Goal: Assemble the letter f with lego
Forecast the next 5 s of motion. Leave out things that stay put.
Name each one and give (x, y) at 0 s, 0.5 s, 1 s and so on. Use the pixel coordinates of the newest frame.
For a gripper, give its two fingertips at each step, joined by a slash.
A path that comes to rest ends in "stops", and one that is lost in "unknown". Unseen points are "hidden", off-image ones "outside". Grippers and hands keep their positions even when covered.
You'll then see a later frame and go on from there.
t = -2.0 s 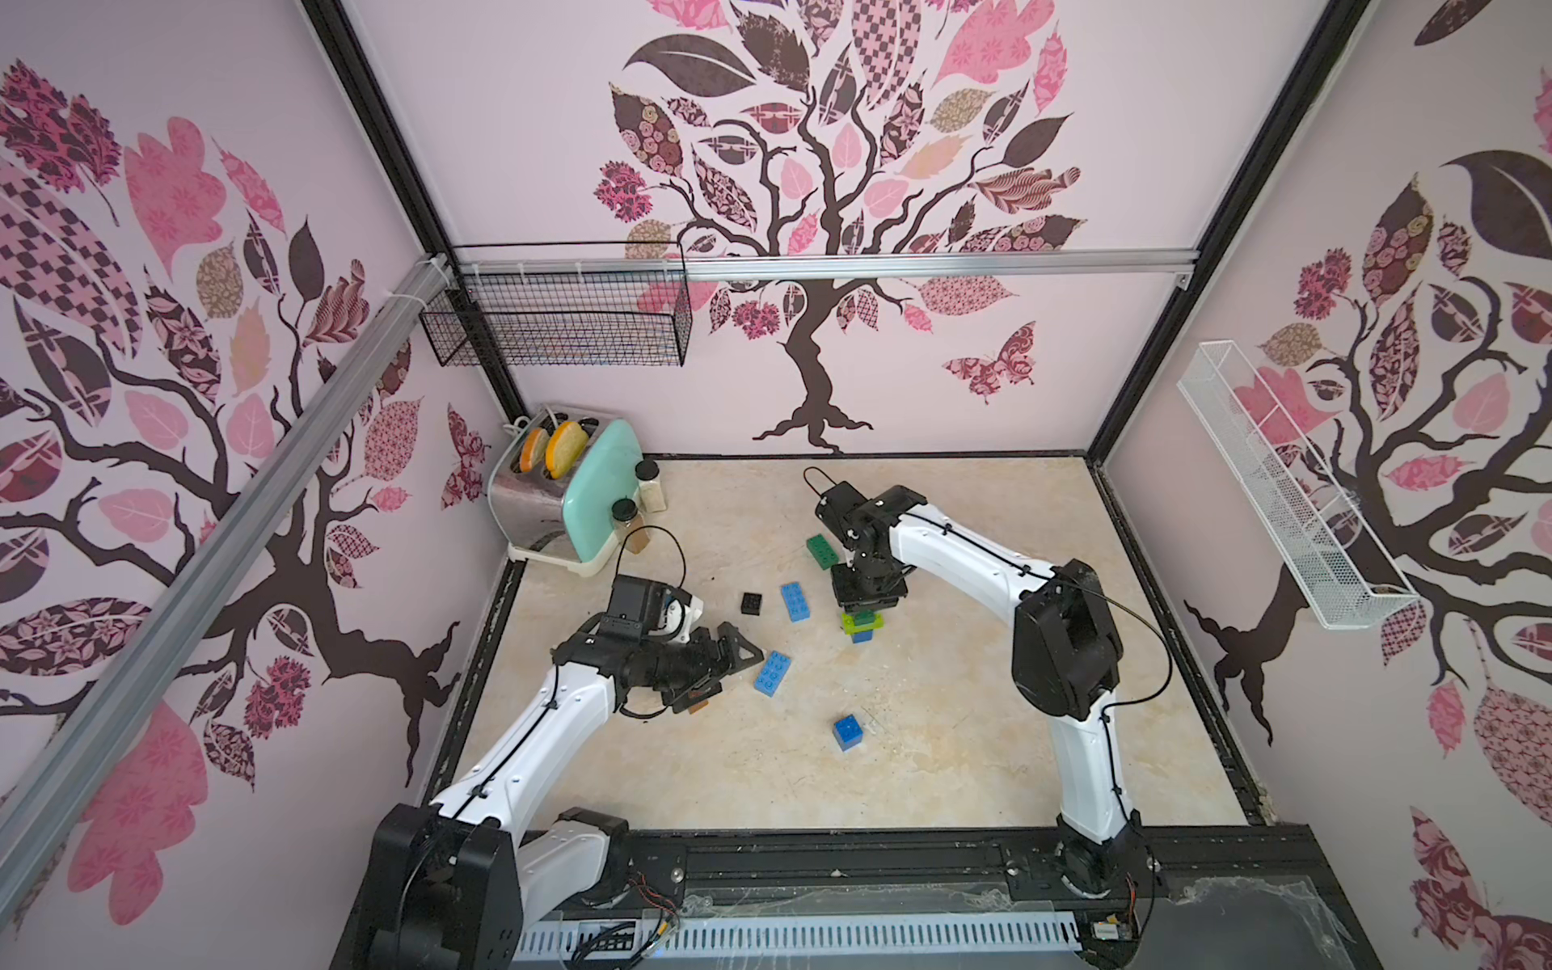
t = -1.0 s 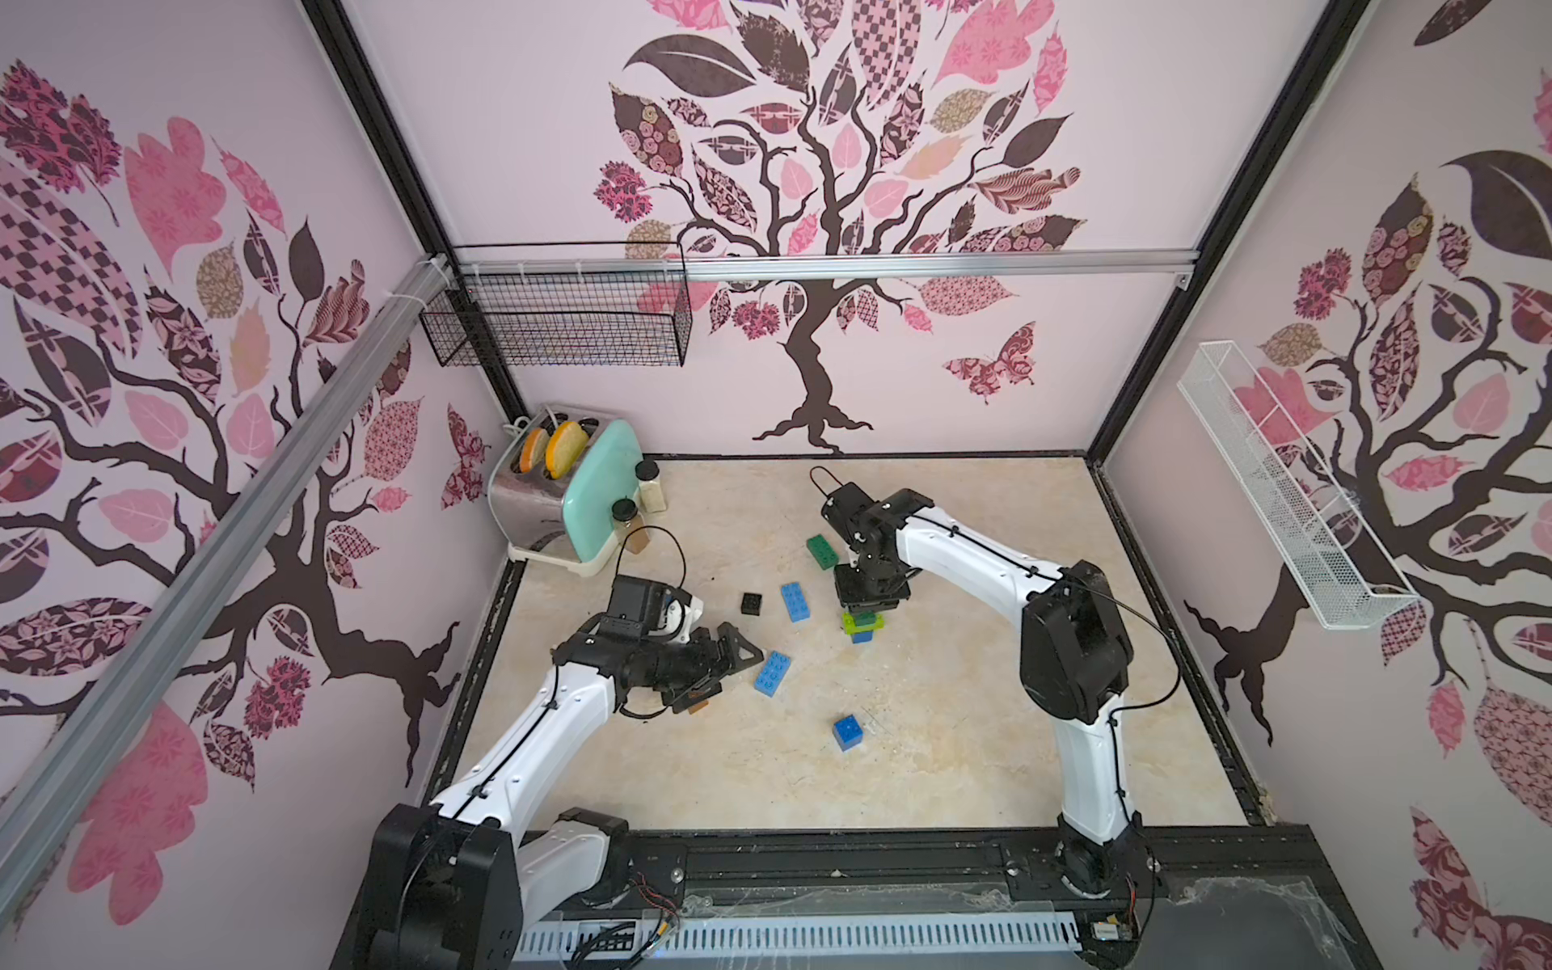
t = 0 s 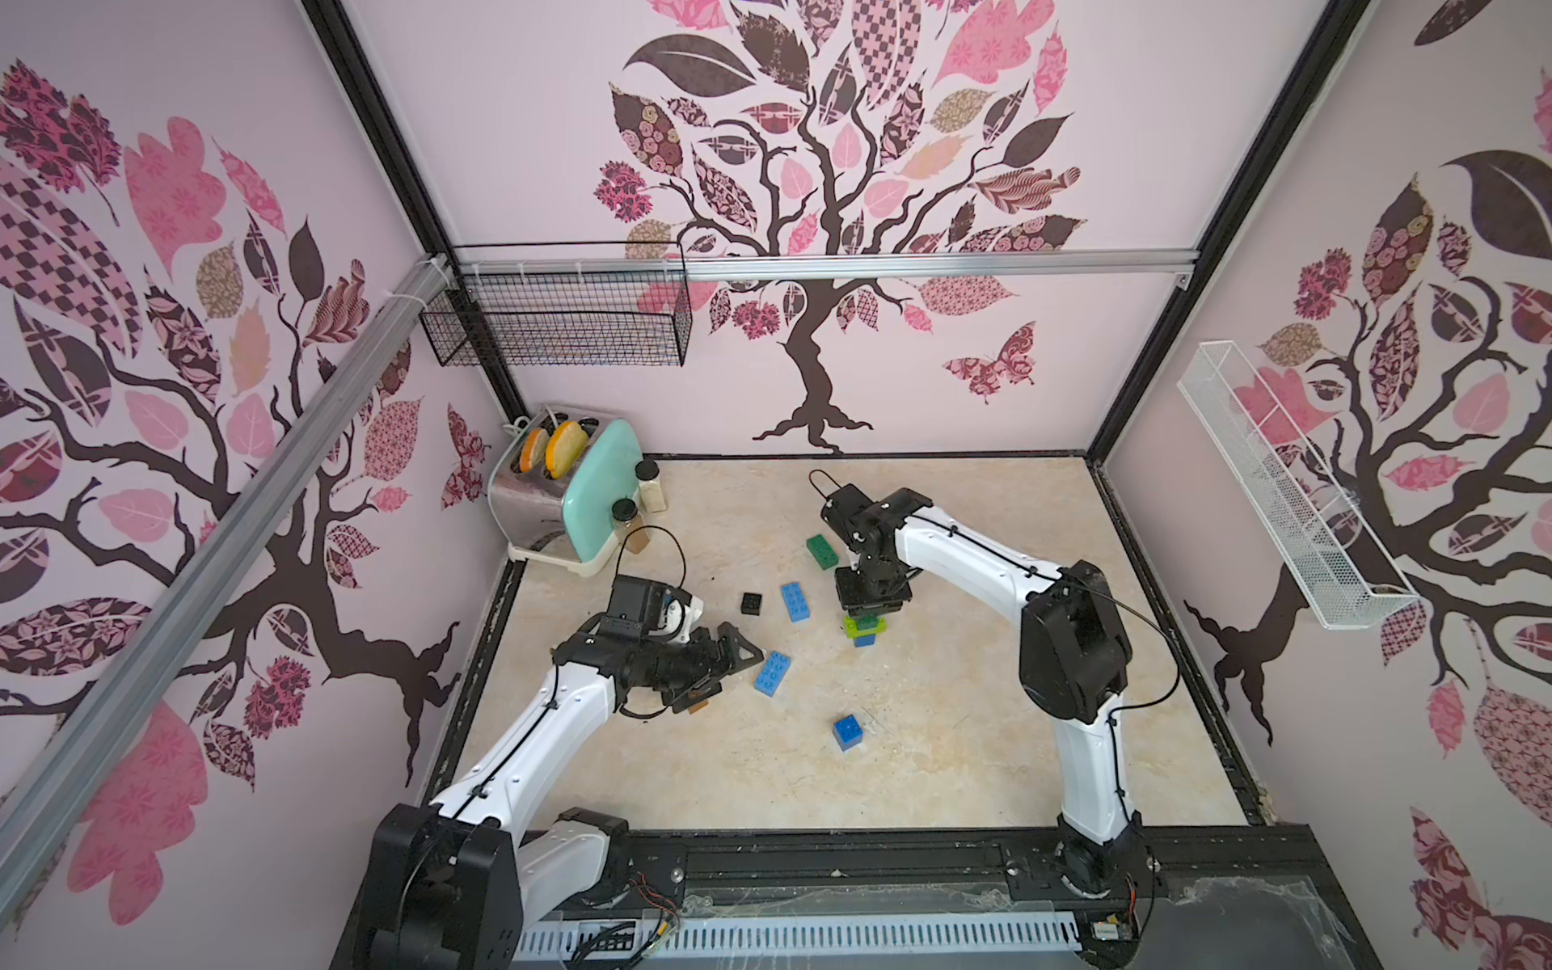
robot's left gripper: (721, 687)/(761, 658) (721, 687)/(761, 658) (704, 685)/(749, 656) (695, 656)/(738, 623) (657, 683)/(700, 640) (653, 705)/(699, 663) (654, 704)/(700, 663) (654, 703)/(700, 662) (655, 704)/(700, 663) (655, 696)/(701, 658) (699, 680)/(746, 652)
robot's right gripper: (852, 615)/(873, 613) (847, 610)/(877, 606) (835, 584)/(876, 577) (826, 578)/(871, 569) (741, 600)/(774, 580) (743, 607)/(769, 587) (741, 608)/(766, 589) (741, 610)/(763, 593) (743, 606)/(759, 594) (744, 591)/(760, 580) (810, 565)/(830, 558)

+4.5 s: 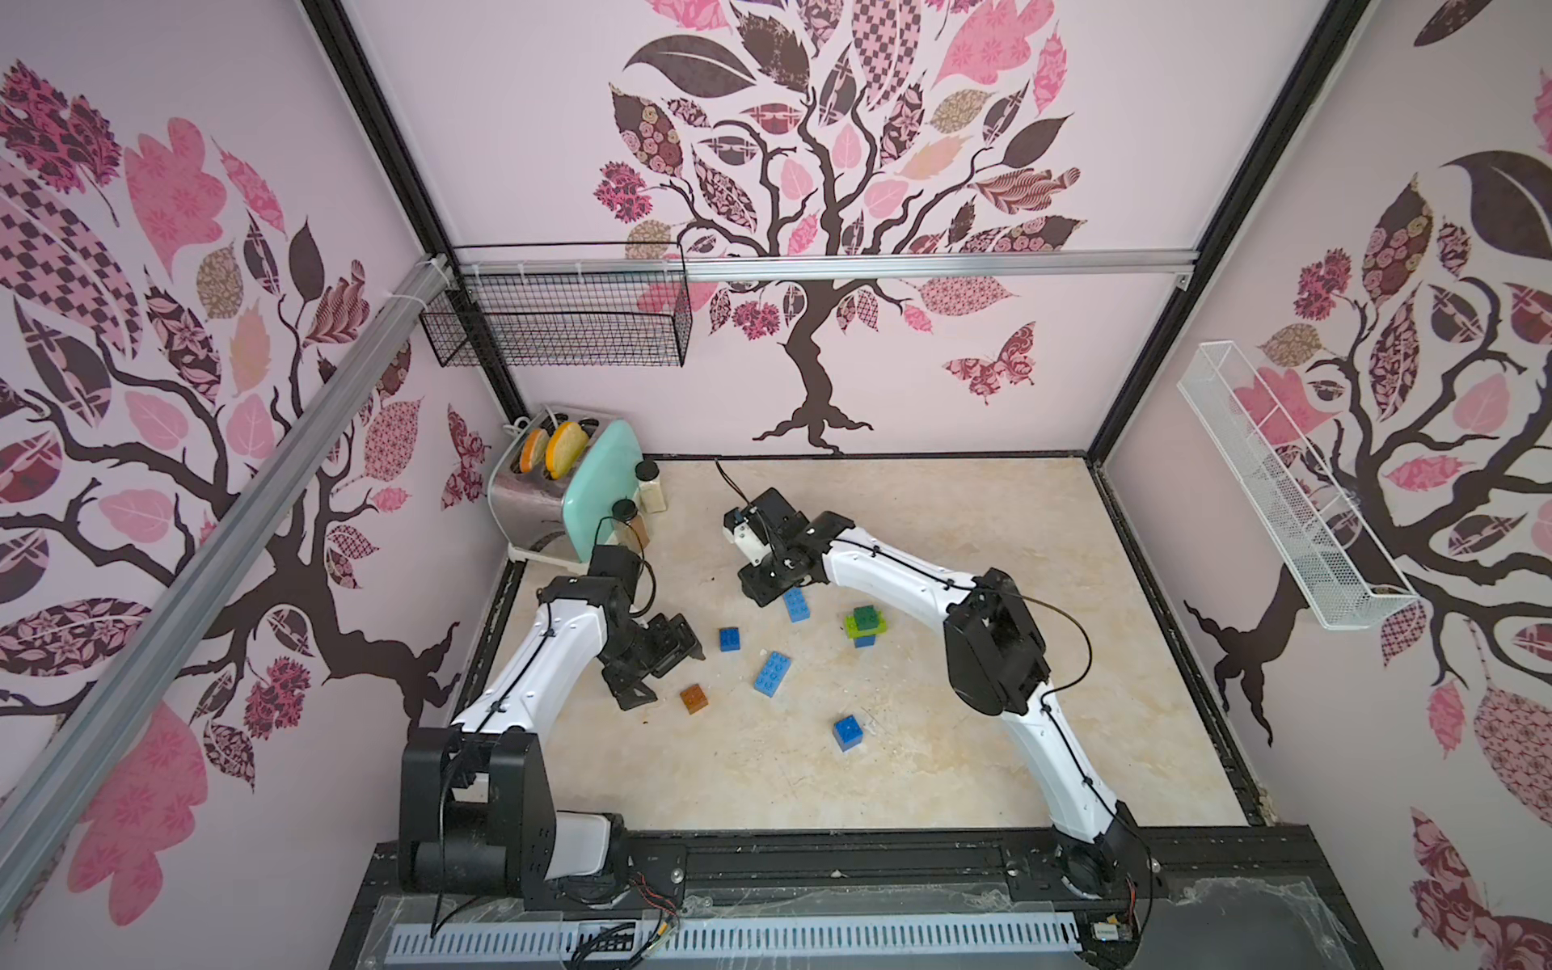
small black lego brick: (752, 592) hidden hidden hidden hidden (907, 497) (907, 497) (907, 497) (896, 510) (869, 544) (859, 562)
robot's left gripper: (655, 696)/(701, 658) (699, 680)/(746, 652) (747, 664)/(788, 638) (741, 668)/(784, 643) (732, 659)/(778, 635) (724, 666)/(771, 641) (725, 663)/(771, 636) (714, 660)/(758, 630) (711, 663)/(754, 630) (709, 669)/(751, 637) (701, 679)/(744, 647)
robot's right gripper: (744, 591)/(760, 580) (810, 565)/(830, 558) (853, 589)/(876, 585) (874, 544)/(905, 545) (879, 536)/(921, 541) (886, 487)/(932, 499) (895, 469)/(932, 492) (895, 441)/(916, 474) (878, 454)/(898, 487) (837, 506)/(867, 527) (840, 545)/(883, 557)

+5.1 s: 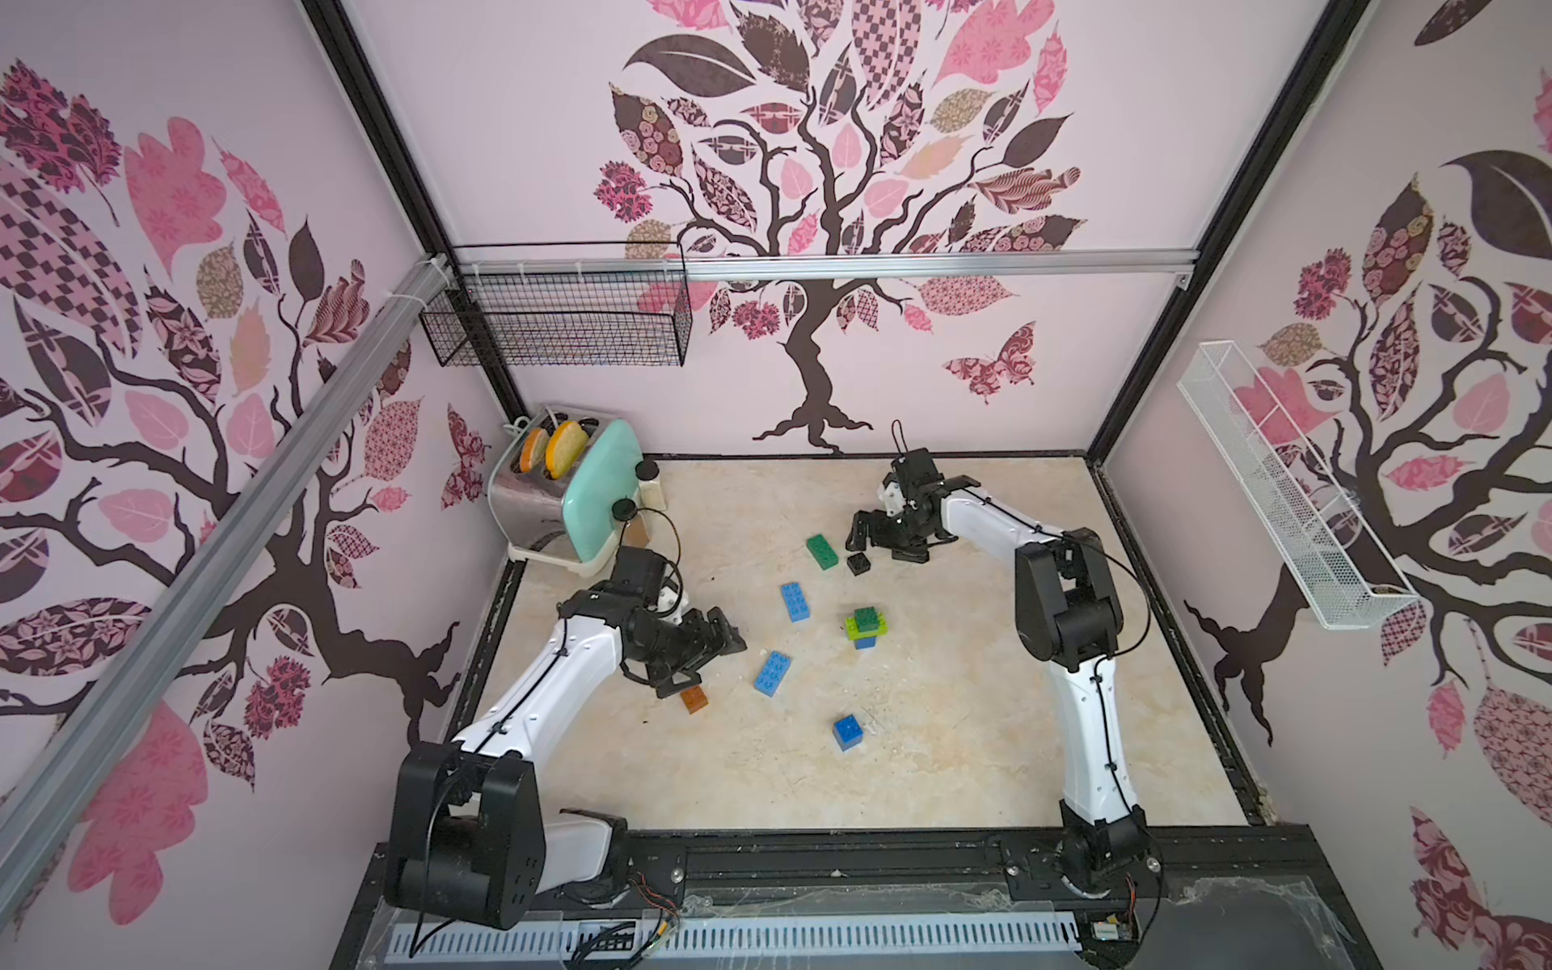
small black lego brick: (858, 565) (858, 565) (858, 565) (858, 565) (858, 565) (858, 565) (858, 567) (873, 538) (875, 602) stops
robot's left gripper: (700, 679)/(744, 647) (695, 686)/(740, 654) (691, 696)/(737, 663) (690, 703)/(736, 669) (690, 704)/(736, 670) (690, 707)/(736, 673) (689, 709)/(735, 676) (723, 678)/(768, 655) (746, 658)/(784, 642) stops
robot's right gripper: (845, 546)/(889, 555) (833, 559)/(880, 559) (834, 556)/(881, 555) (847, 570)/(874, 564) (843, 564)/(866, 558) (843, 567)/(861, 562) (847, 569)/(861, 565) (860, 537)/(877, 534) (867, 600)/(884, 598) (866, 605)/(884, 604) (855, 607)/(873, 605)

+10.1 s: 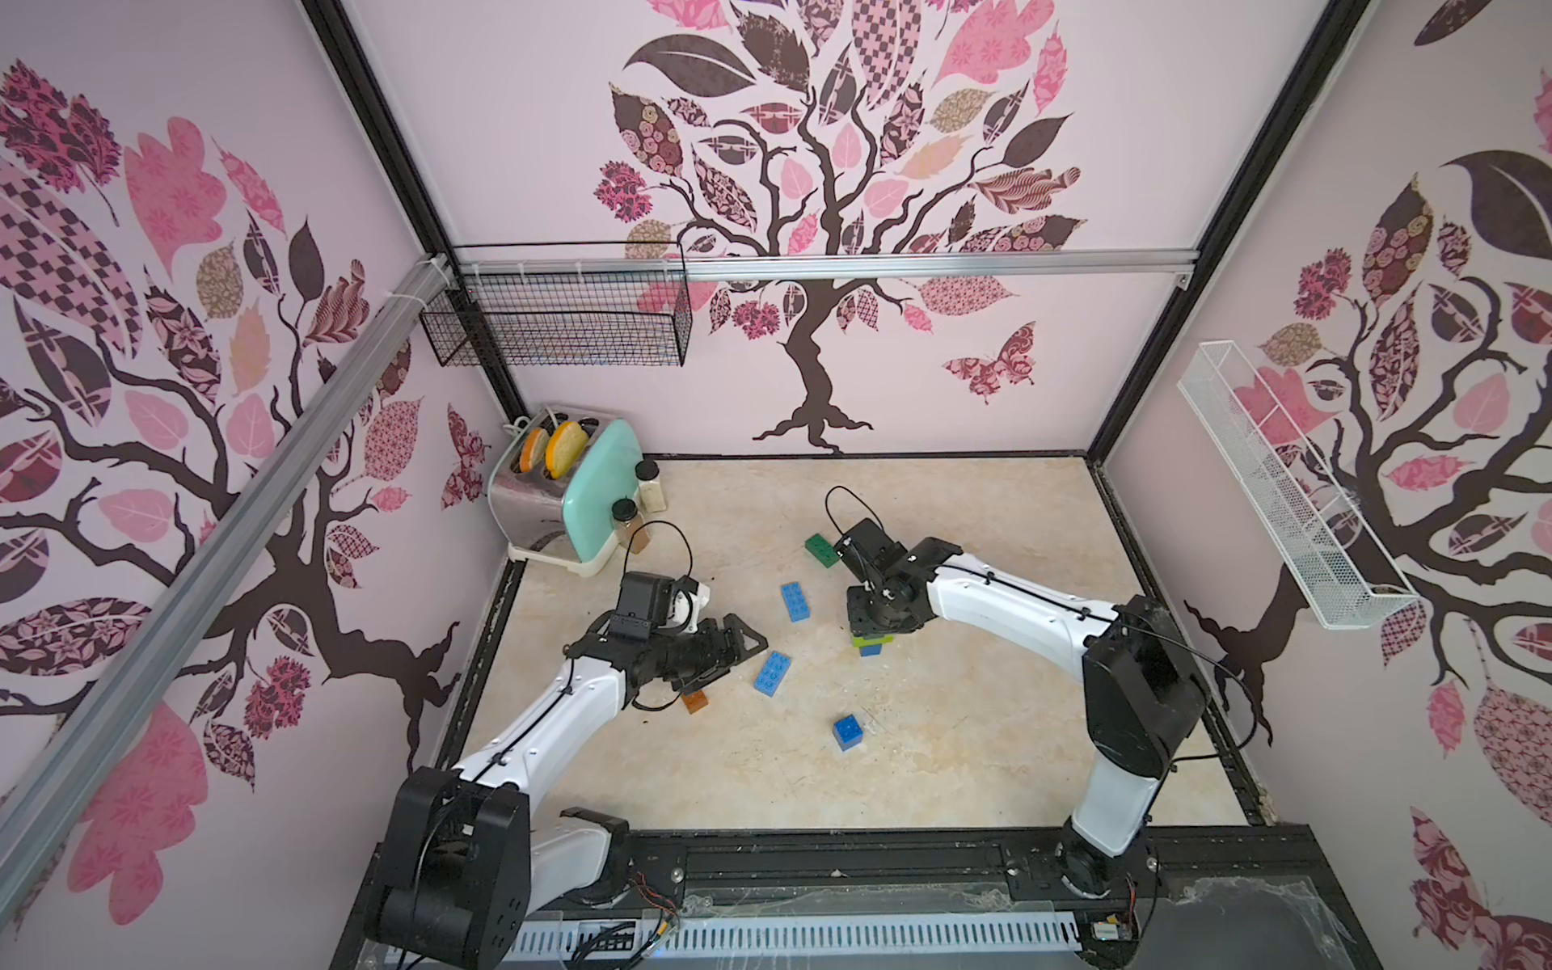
long dark green lego brick: (822, 550) (822, 550) (822, 550) (822, 550) (822, 550) (829, 555) (850, 569) (859, 585) stops
robot's left gripper: (729, 668)/(766, 645) (727, 669)/(765, 645) (752, 615)/(792, 593) (790, 536)/(822, 510) (803, 529)/(828, 500) (817, 535)/(841, 507) (831, 565)/(858, 537) (838, 577)/(865, 548) (791, 553)/(819, 523) (751, 611)/(784, 580) (746, 620)/(779, 589)
robot's right gripper: (856, 622)/(884, 620) (837, 598)/(879, 594) (827, 580)/(885, 574) (887, 588)/(946, 592) (897, 595)/(956, 600) (908, 587)/(965, 598) (898, 578)/(953, 591) (884, 566)/(937, 578) (852, 563)/(902, 571) (822, 584)/(870, 591) (827, 584)/(872, 591)

